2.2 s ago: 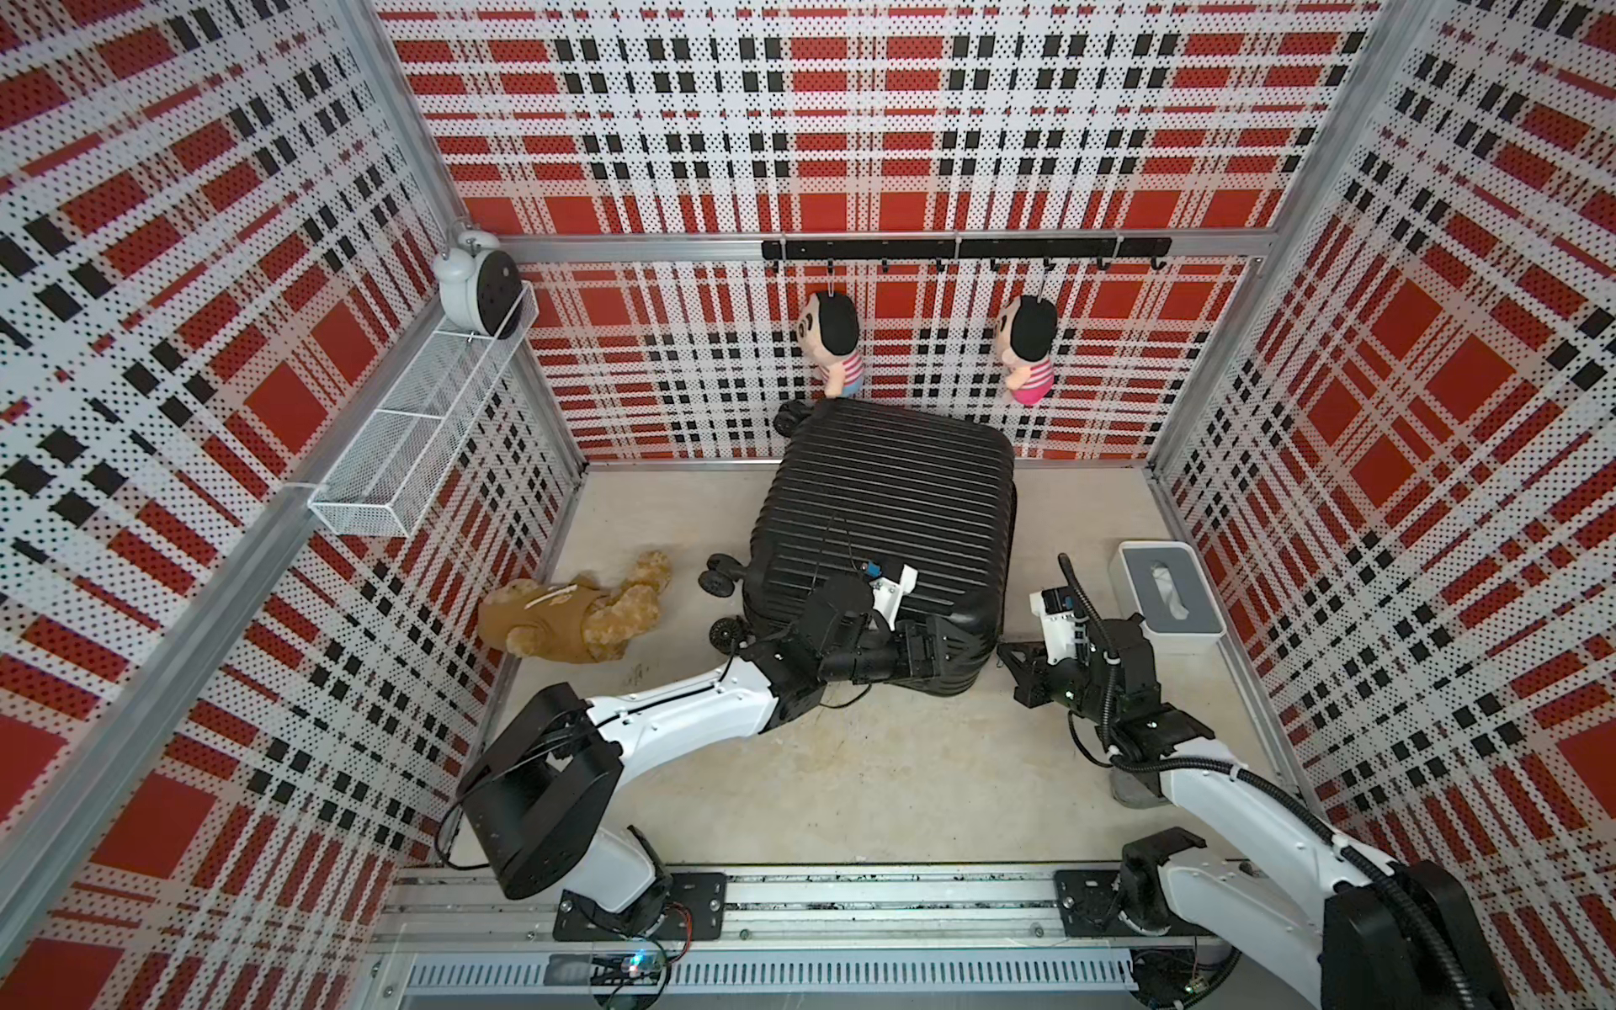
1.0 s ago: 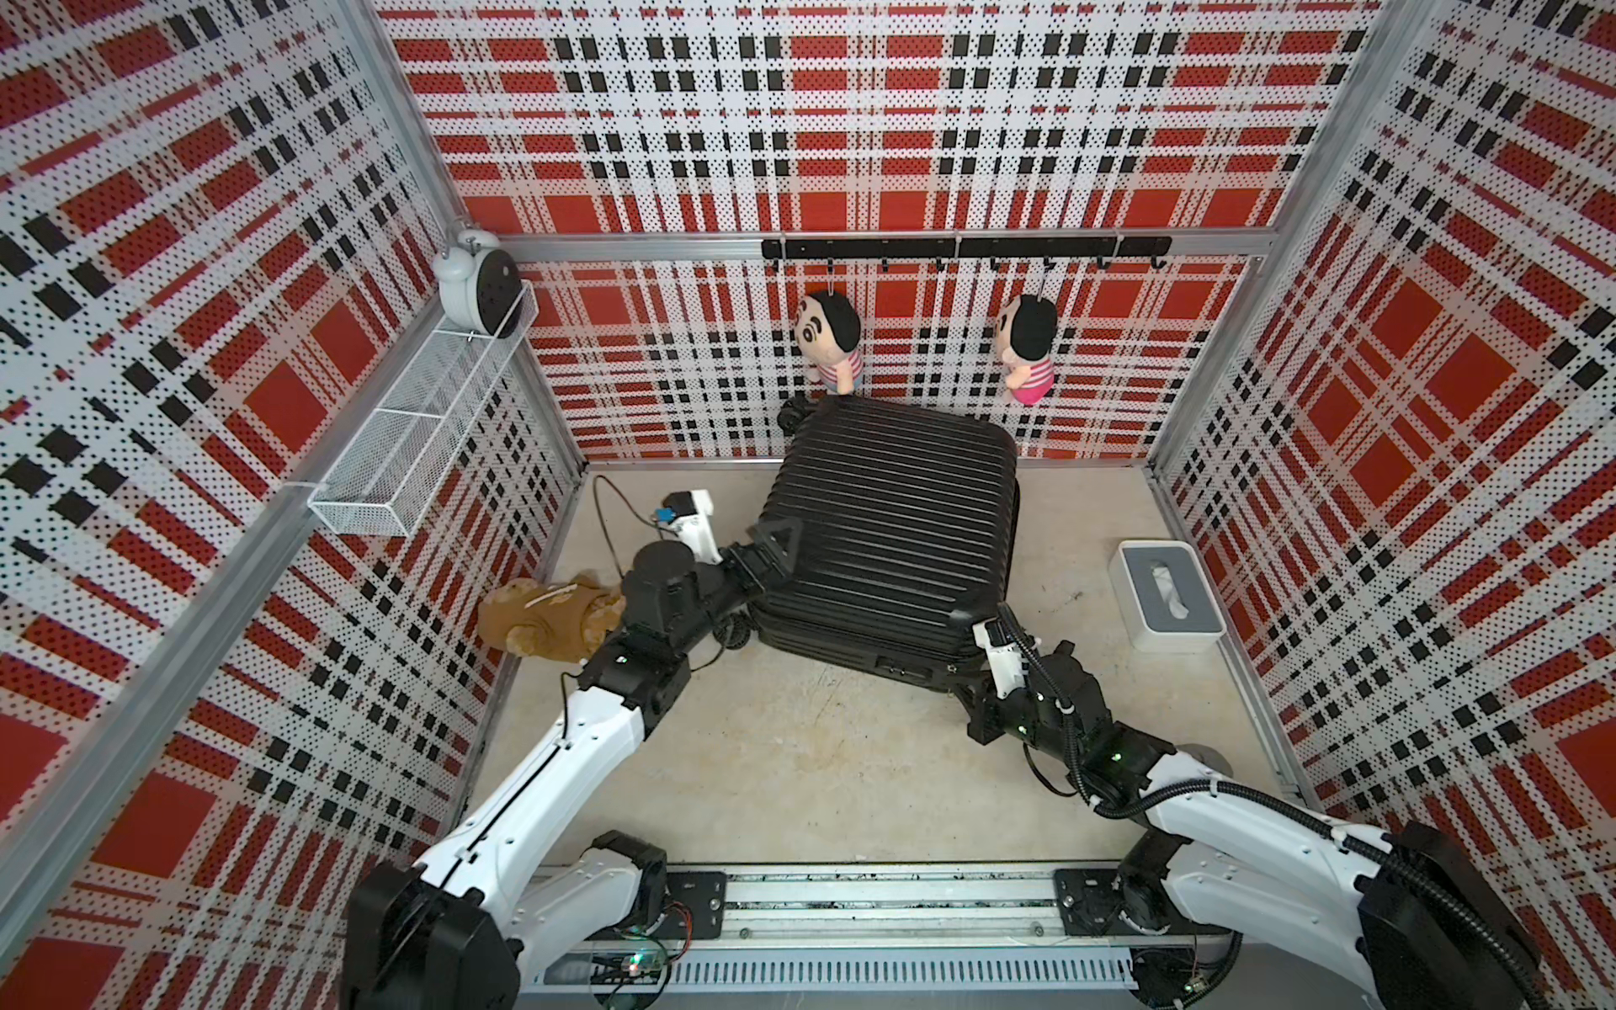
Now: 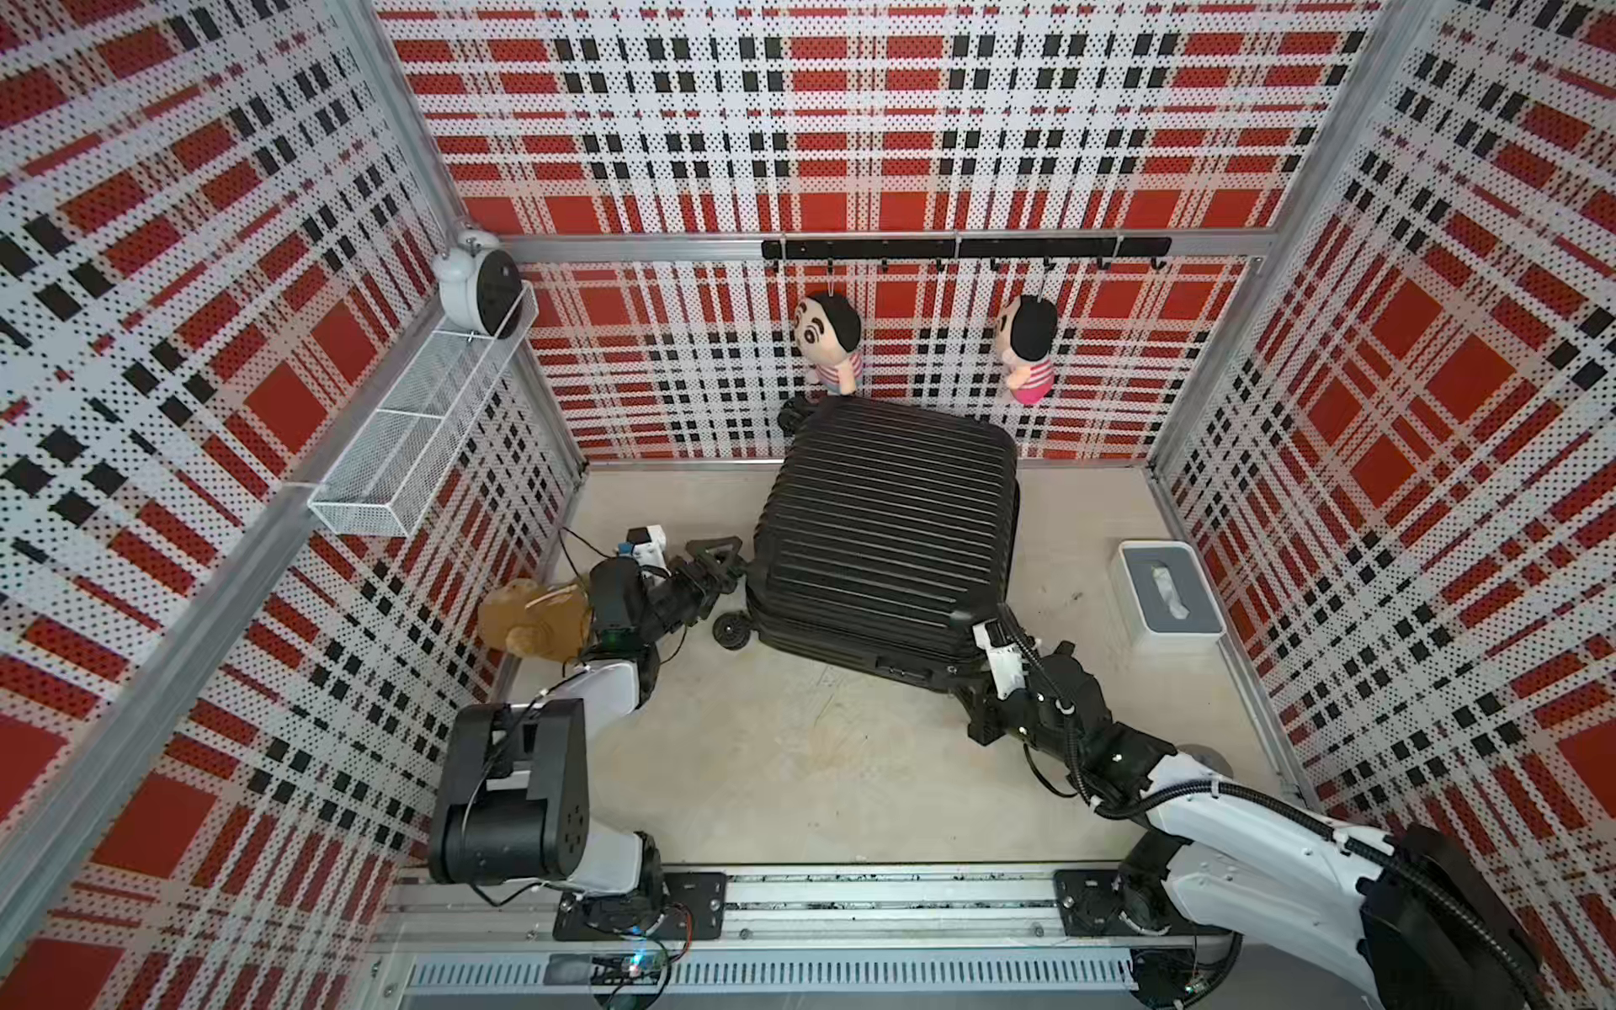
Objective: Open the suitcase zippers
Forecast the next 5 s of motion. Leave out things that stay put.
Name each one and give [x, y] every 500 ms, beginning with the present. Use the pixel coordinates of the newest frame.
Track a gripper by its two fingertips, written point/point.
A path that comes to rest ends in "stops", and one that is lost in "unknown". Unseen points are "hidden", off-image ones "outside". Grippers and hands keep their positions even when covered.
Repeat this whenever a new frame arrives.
black ribbed hard-shell suitcase: [886, 540] [883, 544] [888, 550] [907, 554] [929, 555] [949, 556] [958, 558] [960, 558] [962, 558] [964, 557] [977, 550]
robot's left gripper: [727, 571]/[740, 542] [739, 589]/[745, 566] [748, 607]/[758, 584] [773, 617]/[785, 597] [813, 628]/[828, 609] [841, 633]/[858, 615] [847, 637]/[864, 620] [849, 636]/[865, 619] [837, 667]/[871, 645] [797, 644]/[825, 618] [883, 671]/[907, 658]
robot's right gripper: [948, 681]/[951, 680] [954, 682]/[957, 680] [953, 689]/[956, 688] [927, 692]/[930, 690] [954, 681]/[957, 680] [960, 687]/[963, 685] [916, 696]/[919, 694] [897, 697]/[900, 695] [897, 694]/[900, 692] [904, 694]/[907, 692] [939, 683]/[942, 681]

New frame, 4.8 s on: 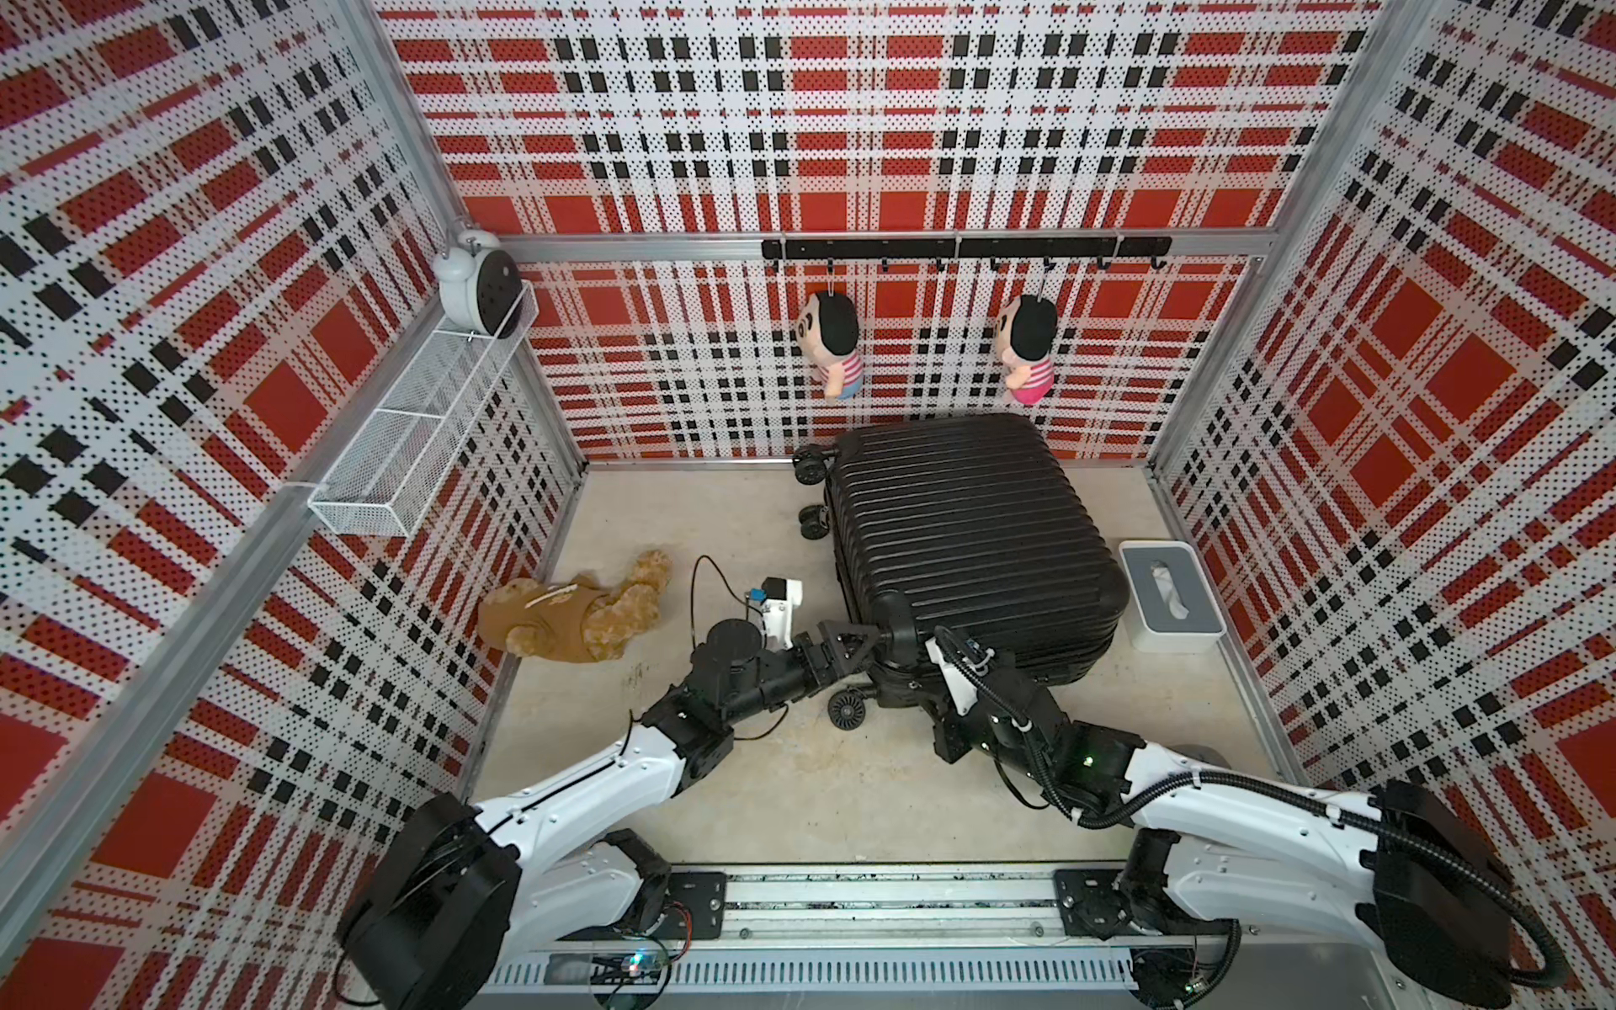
robot's left gripper: [851, 650]/[877, 633] [902, 665]/[924, 654] [851, 610]/[872, 598] [891, 614]/[919, 606] [899, 621]/[928, 614] [894, 623]/[922, 617] [883, 621]/[912, 614] [869, 623]/[897, 615] [829, 613]/[855, 603] [793, 610]/[825, 598] [806, 592]/[851, 577]
robot's right gripper: [919, 689]/[922, 687] [961, 678]/[964, 676] [961, 681]/[964, 680] [959, 685]/[962, 683] [934, 690]/[937, 688] [905, 681]/[908, 680] [888, 670]/[892, 669] [871, 661]/[875, 660] [811, 676]/[833, 663] [821, 729]/[851, 699] [903, 617]/[962, 588]

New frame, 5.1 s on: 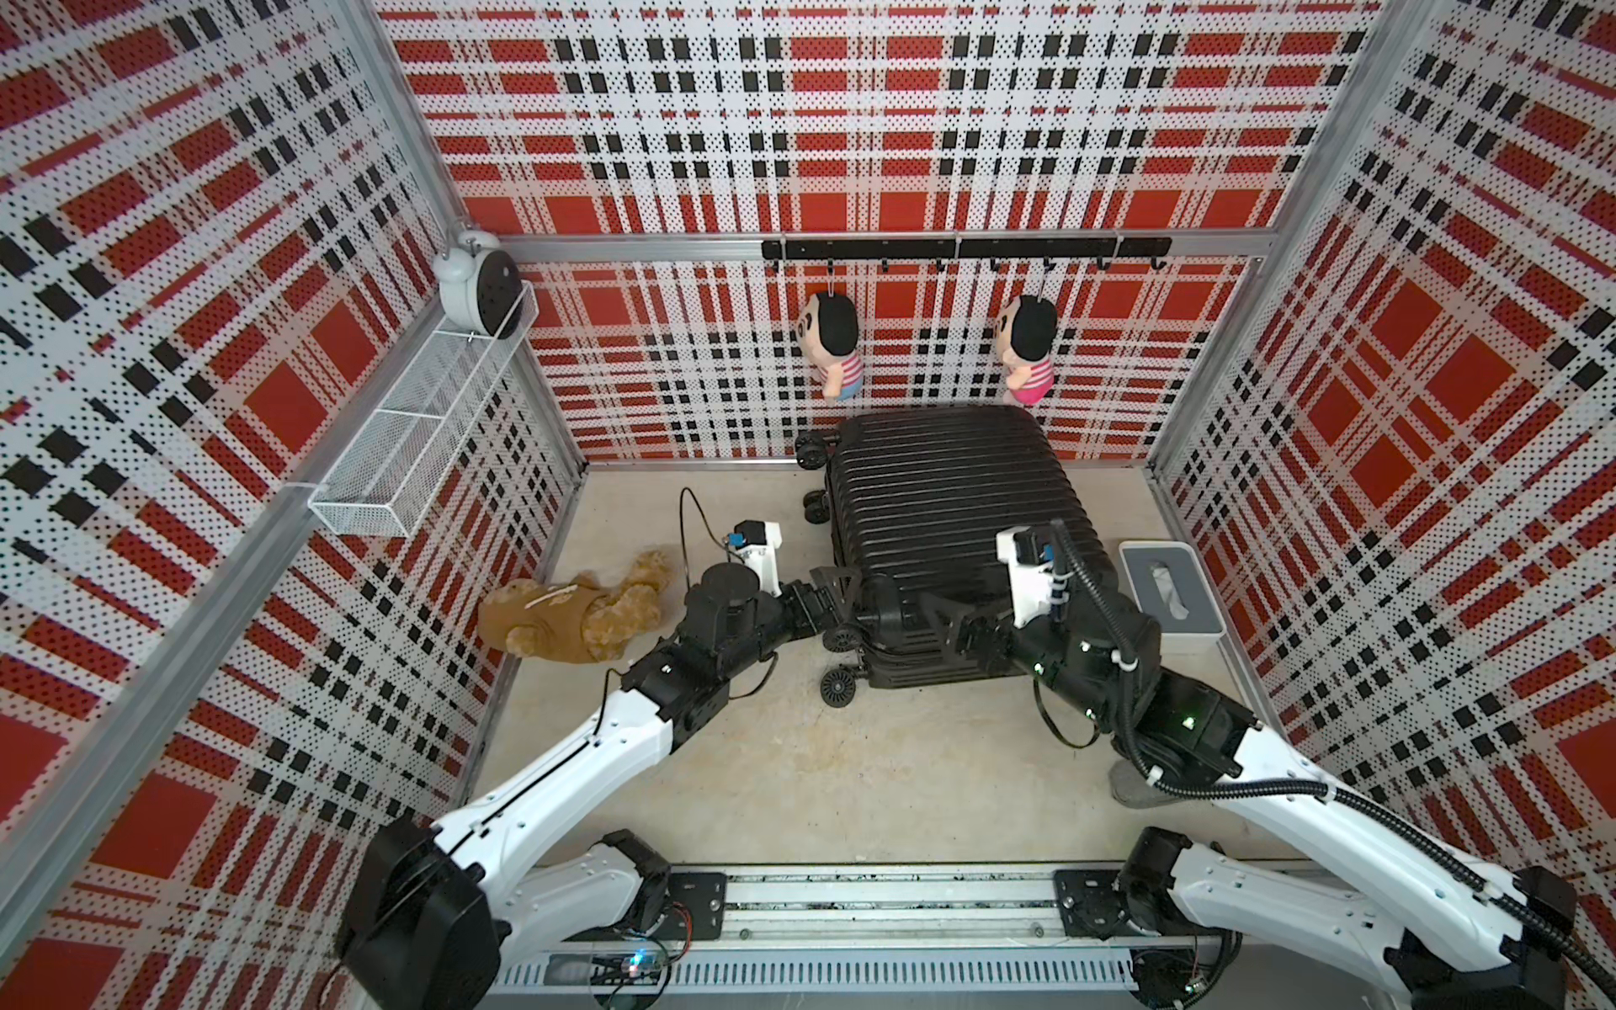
black ribbed hard-shell suitcase: [962, 543] [962, 543] [962, 543] [954, 547] [925, 559] [922, 563] [922, 563] [922, 563] [919, 561] [921, 549] [914, 548]
robot's left gripper: [810, 587]/[857, 572] [815, 544]/[858, 526] [829, 519]/[869, 499] [834, 530]/[870, 513] [801, 563]/[841, 545] [793, 572]/[833, 553] [794, 564]/[834, 544] [799, 564]/[839, 545] [801, 559]/[842, 539] [801, 552]/[840, 533] [786, 551]/[826, 531]
robot's right gripper: [927, 596]/[989, 572] [1051, 519]/[1111, 534] [1087, 511]/[1115, 545] [1061, 517]/[1080, 538] [1022, 549]/[1048, 565] [1035, 566]/[1051, 592] [1054, 567]/[1064, 597] [1047, 565]/[1049, 594] [1054, 554]/[1039, 586] [1048, 525]/[1051, 551] [1034, 509]/[1044, 530]

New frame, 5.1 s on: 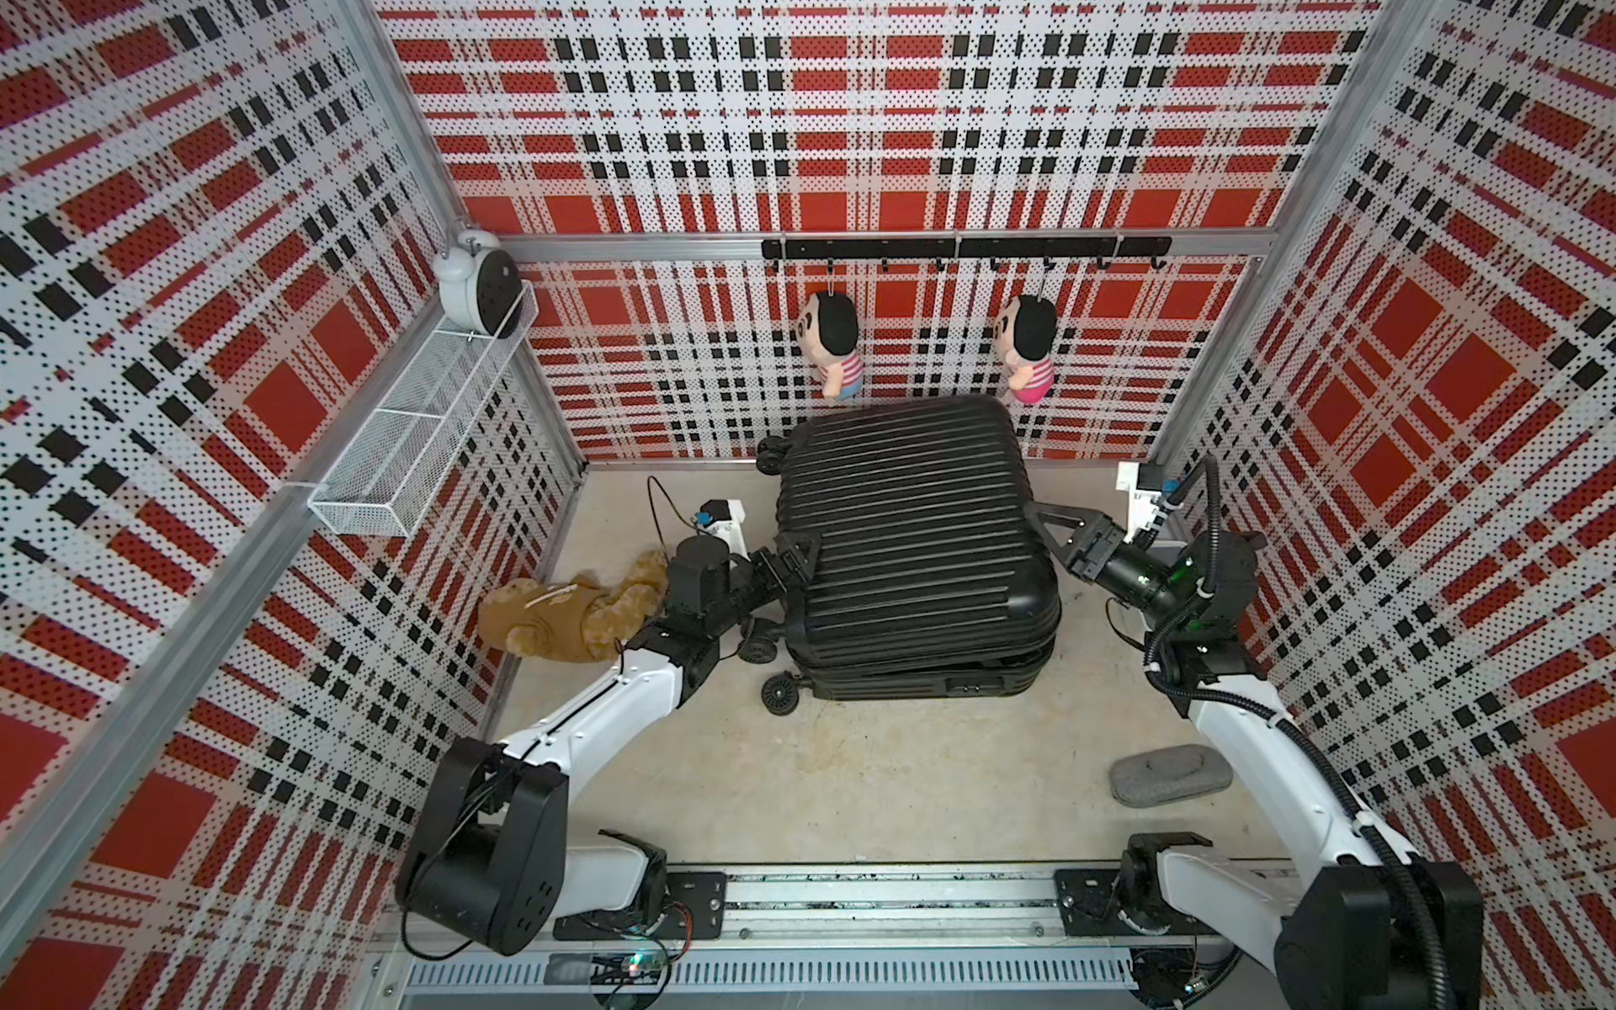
robot's right gripper: [1025, 508]/[1033, 519] [1003, 535]/[1008, 545] [1048, 572]/[1053, 605] [1049, 569]/[1050, 600] [1052, 587]/[1054, 619] [1052, 603]/[1057, 633] [1059, 609]/[1066, 640] [1066, 614]/[1063, 646] [1064, 626]/[1057, 661] [1064, 611]/[1055, 640] [1056, 598]/[1045, 629]

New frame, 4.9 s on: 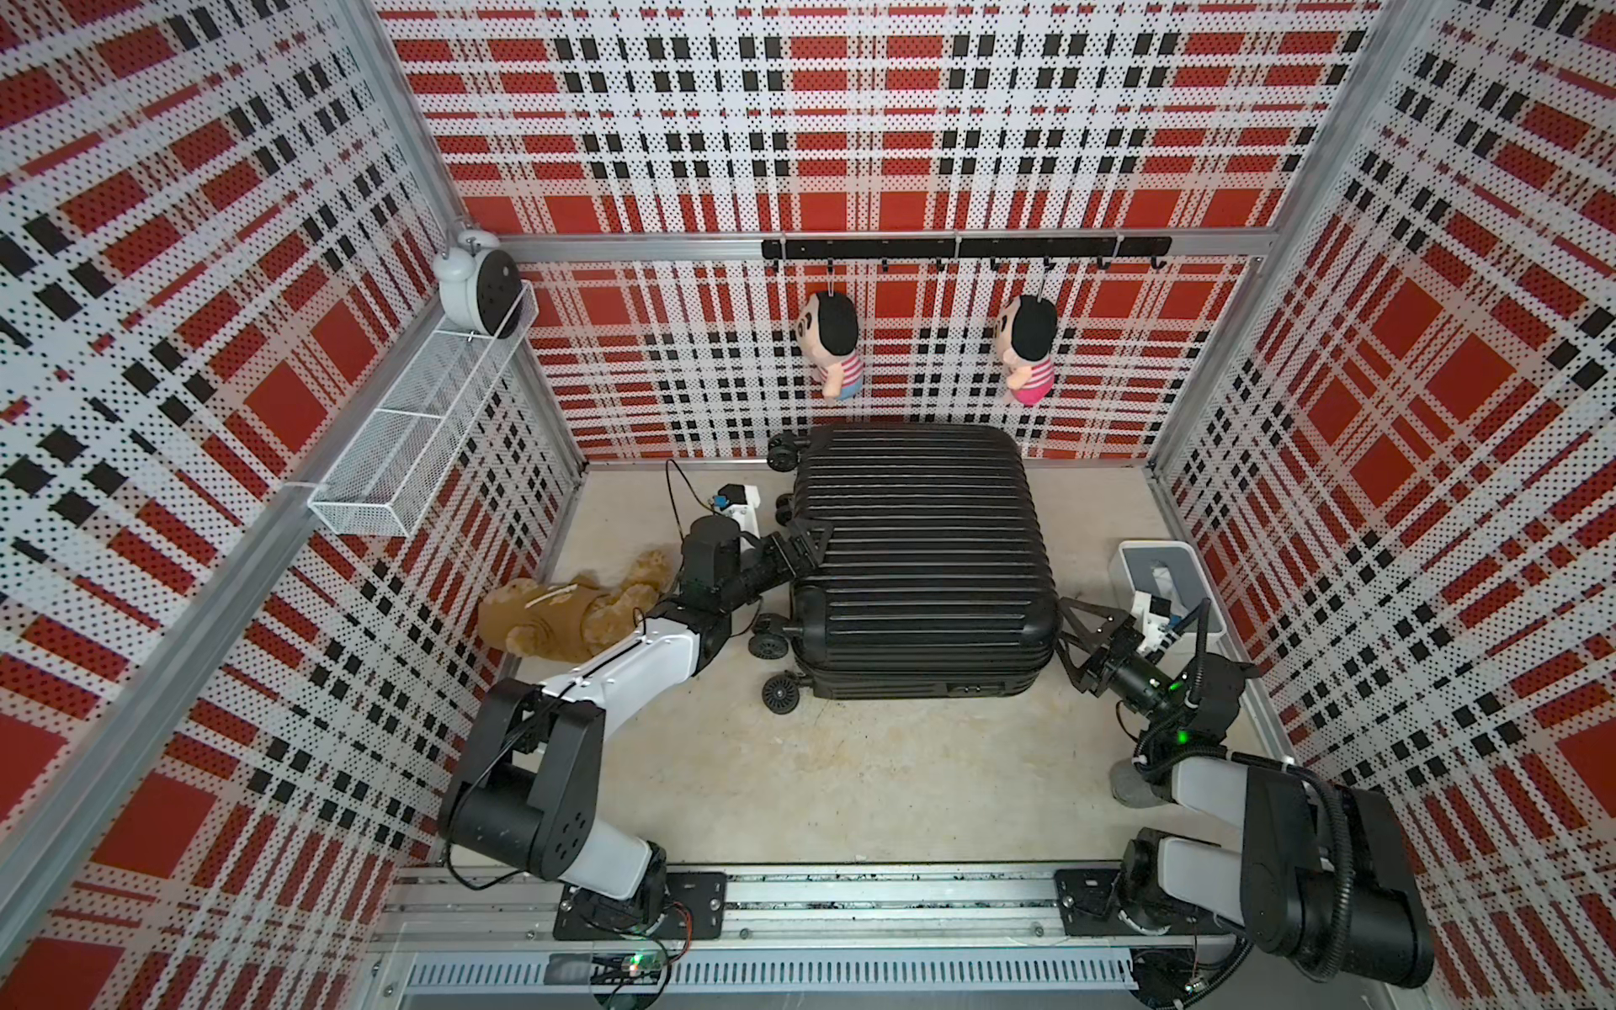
black ribbed hard-shell suitcase: [917, 561] [910, 545] [902, 530] [892, 526] [870, 518] [838, 520] [796, 527] [772, 548] stops
robot's left gripper: [793, 548]/[832, 529] [790, 544]/[829, 526] [764, 537]/[802, 516] [729, 568]/[768, 543] [649, 558]/[698, 528] [595, 547]/[651, 514] [533, 544]/[595, 505] [561, 512]/[624, 481] [723, 528]/[790, 512] [707, 543]/[773, 534] [687, 554]/[753, 557]
robot's right gripper: [1058, 603]/[1048, 635] [1058, 582]/[1038, 616] [1052, 522]/[1032, 546] [974, 522]/[956, 543] [849, 493]/[838, 503] [711, 491]/[714, 500] [691, 519]/[714, 521] [882, 512]/[914, 512] [981, 542]/[1037, 535] [1046, 579]/[1112, 579] [1076, 595]/[1140, 606]

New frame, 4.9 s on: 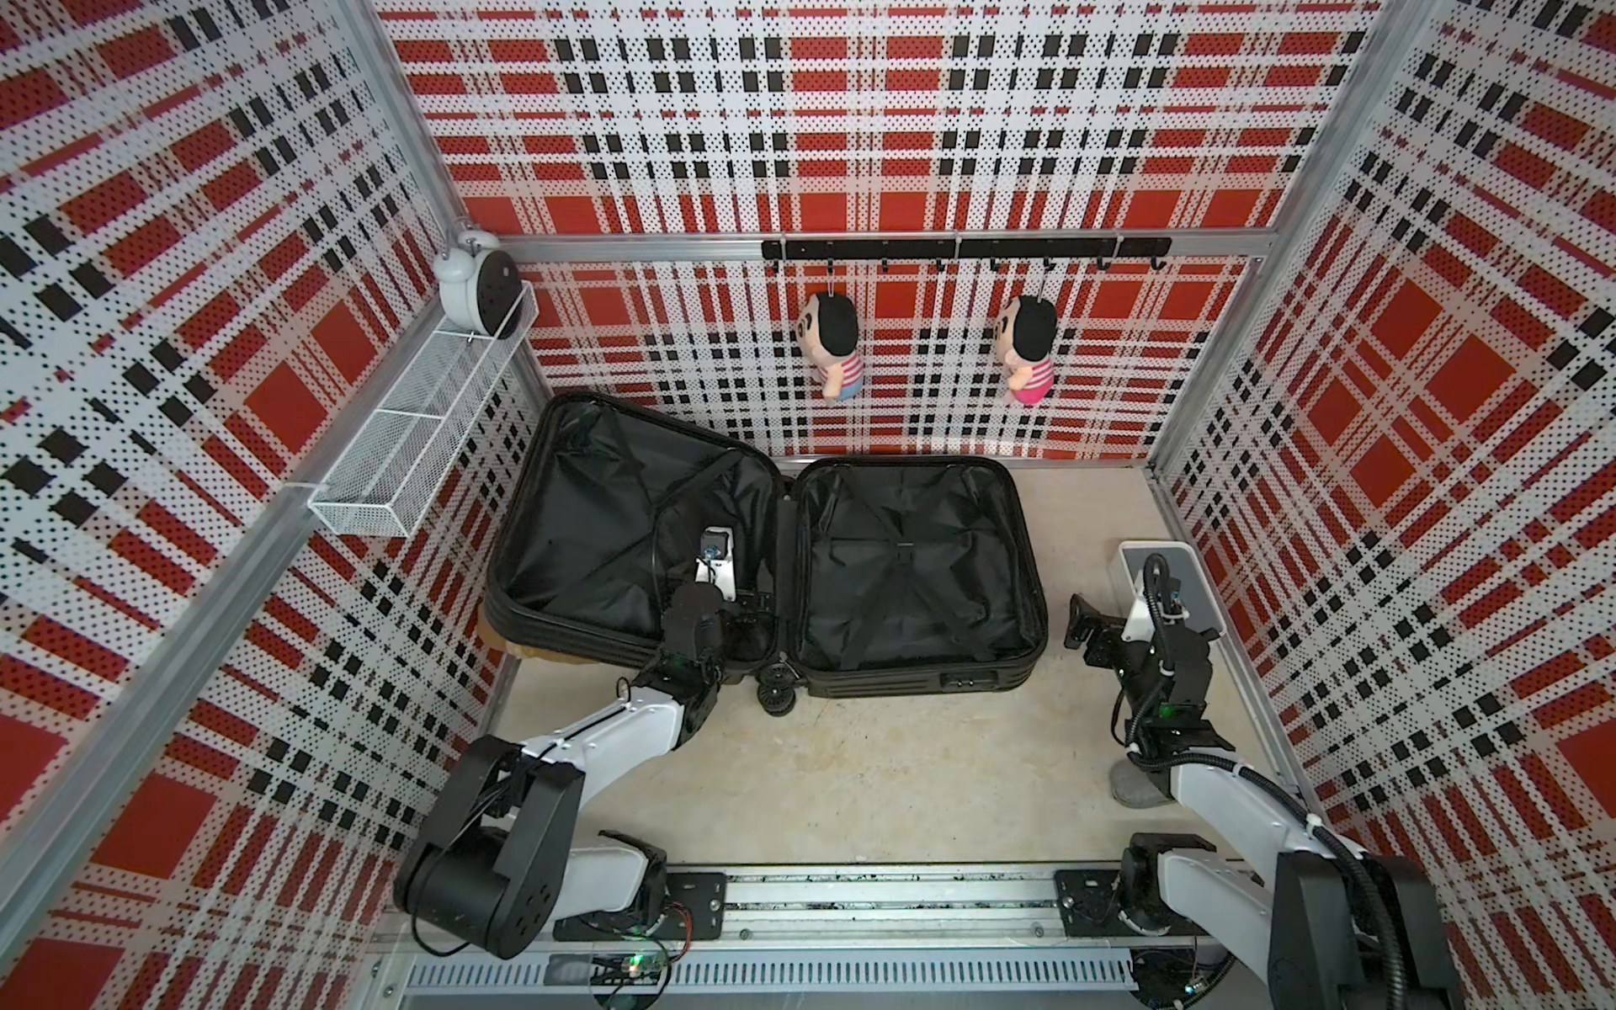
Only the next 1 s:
robot's left gripper: [694, 559]/[759, 562] [651, 549]/[717, 545] [641, 552]/[708, 549]

